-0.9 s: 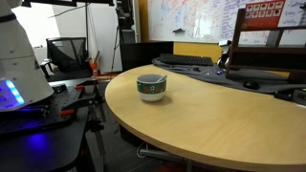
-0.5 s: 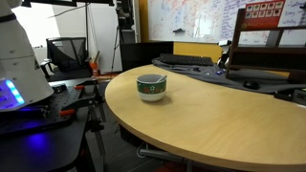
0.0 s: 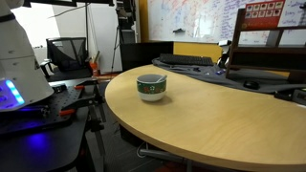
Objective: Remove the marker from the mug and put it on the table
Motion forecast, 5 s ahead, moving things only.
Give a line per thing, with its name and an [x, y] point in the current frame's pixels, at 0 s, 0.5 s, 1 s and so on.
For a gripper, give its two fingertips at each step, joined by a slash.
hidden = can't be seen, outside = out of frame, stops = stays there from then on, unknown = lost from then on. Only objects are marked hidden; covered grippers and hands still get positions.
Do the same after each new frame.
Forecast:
gripper: [132, 23]/[134, 20] [147, 34]/[153, 30] [154, 63]/[160, 57] [154, 73]/[158, 69] [156, 79]/[162, 73] [159, 83]/[164, 77] [153, 83]/[158, 77] [146, 83]/[151, 76] [148, 84]/[152, 79] [153, 87]/[155, 84] [155, 84]/[156, 81]

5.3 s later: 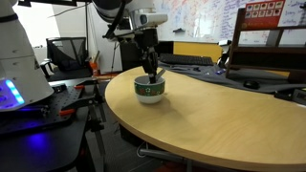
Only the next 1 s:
grey marker with blue cap: [153, 82] [141, 52] [139, 49]
gripper: [154, 82]/[155, 80] [144, 48]/[145, 48] [141, 46]/[141, 46]

